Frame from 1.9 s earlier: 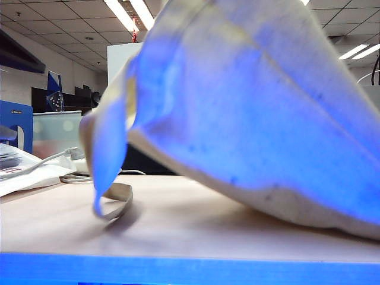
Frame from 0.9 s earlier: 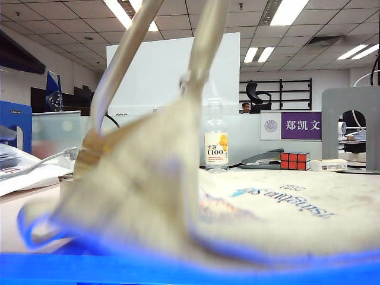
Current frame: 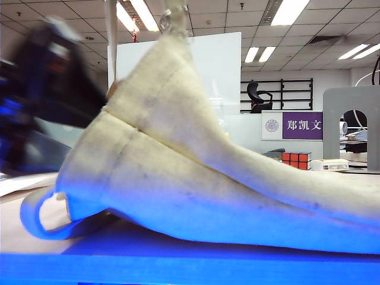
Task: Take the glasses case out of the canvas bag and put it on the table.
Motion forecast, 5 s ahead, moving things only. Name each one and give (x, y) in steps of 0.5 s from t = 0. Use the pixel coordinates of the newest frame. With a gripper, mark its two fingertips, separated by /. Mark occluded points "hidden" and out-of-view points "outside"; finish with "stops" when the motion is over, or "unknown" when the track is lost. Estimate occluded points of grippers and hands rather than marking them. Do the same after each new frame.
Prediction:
beige canvas tote bag: (208, 169) (232, 141) (240, 128) (242, 126) (258, 122) (259, 128) (257, 137) (267, 138) (278, 139) stops
robot's left gripper: (109, 185)/(151, 158) (205, 156)/(250, 138) (260, 151)/(310, 125) (293, 192)/(359, 191) (337, 209)/outside (343, 243)/(348, 244) (298, 151)/(301, 150) (339, 166)/outside (358, 191)/outside (318, 186)/(371, 144) (320, 186)/(375, 144)

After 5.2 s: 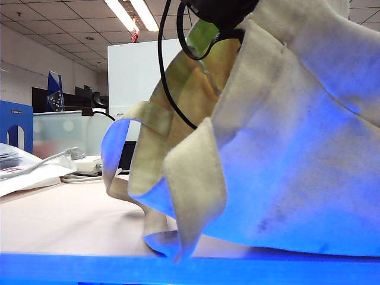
beige canvas tote bag: (278, 137) (278, 137) (278, 137) (276, 135) (276, 135) (275, 134) (274, 134) (275, 135) (287, 123) (295, 137) (301, 142)
robot's left gripper: (320, 186)/(374, 144) (319, 186)/(374, 144) (320, 186)/(374, 144) (306, 176)/(373, 150) (300, 171)/(372, 160) (308, 170)/outside (307, 162)/(379, 150) (354, 196)/outside outside outside outside

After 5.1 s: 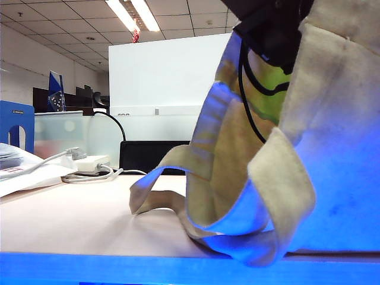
beige canvas tote bag: (303, 142) (281, 137) (263, 134) (247, 136) (227, 139) (212, 134) (201, 135) (202, 132) (191, 123) (183, 123) (179, 123)
robot's left gripper: outside outside (313, 203)/(364, 173) outside (273, 206)/(311, 170) (289, 186)/(316, 140) (268, 203)/(304, 164) (289, 217)/(326, 180) (262, 211)/(298, 181) (268, 204)/(285, 191) (250, 202)/(275, 184)

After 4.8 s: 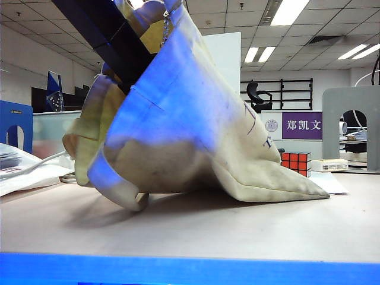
beige canvas tote bag: (178, 123) (184, 122) (202, 122) (204, 121) (200, 119) (204, 115) (205, 115) (179, 113) (156, 113) (149, 110) (123, 106)
Rubik's cube: (296, 165) (296, 165) (296, 165) (296, 165) hidden hidden hidden (291, 160) (288, 165) stops
white sheet of paper: (286, 182) (287, 182) (293, 181) (294, 181) (294, 181) hidden hidden (272, 176) (267, 182) (263, 182) (262, 182)
robot's left gripper: (255, 201)/(271, 188) (257, 199)/(285, 177) (278, 201)/(309, 180) (276, 201)/(308, 184) (279, 200)/(311, 182) (294, 192)/(314, 182) (302, 194)/(326, 183) (256, 179)/(270, 175) (236, 179)/(264, 172) (228, 172)/(242, 169) (200, 173)/(214, 170)

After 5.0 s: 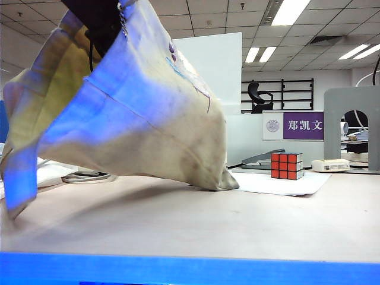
beige canvas tote bag: (122, 106) (118, 106) (118, 106) (118, 106) (118, 106) (118, 106) (118, 106) (128, 110) (173, 112) (226, 113) (205, 120)
robot's left gripper: (201, 173)/(214, 170) (198, 166)/(211, 164) (197, 166)/(211, 164) (198, 166)/(211, 164) (198, 166)/(211, 164) (198, 166)/(211, 164) (198, 165)/(211, 163) (202, 159)/(215, 156) (202, 167)/(216, 163) (236, 160)/(253, 148) (228, 144)/(243, 137)

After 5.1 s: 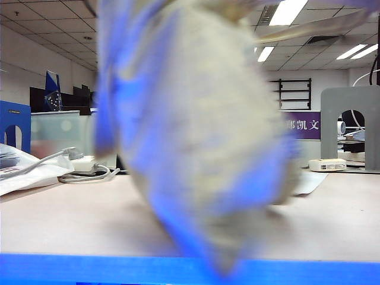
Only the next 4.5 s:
beige canvas tote bag: (199, 122) (135, 165) (259, 171) (289, 187) (282, 199) stops
blue and white glasses case: hidden hidden (125, 61) (112, 138) (106, 185) (102, 186) stops
robot's left gripper: (199, 100)/(213, 93) (166, 4)/outside (109, 79)/(123, 74) (101, 141)/(145, 123) (118, 112)/(157, 92) outside outside outside outside outside
robot's right gripper: (369, 11)/(370, 11) (365, 121)/(367, 121) outside outside outside outside outside outside outside outside

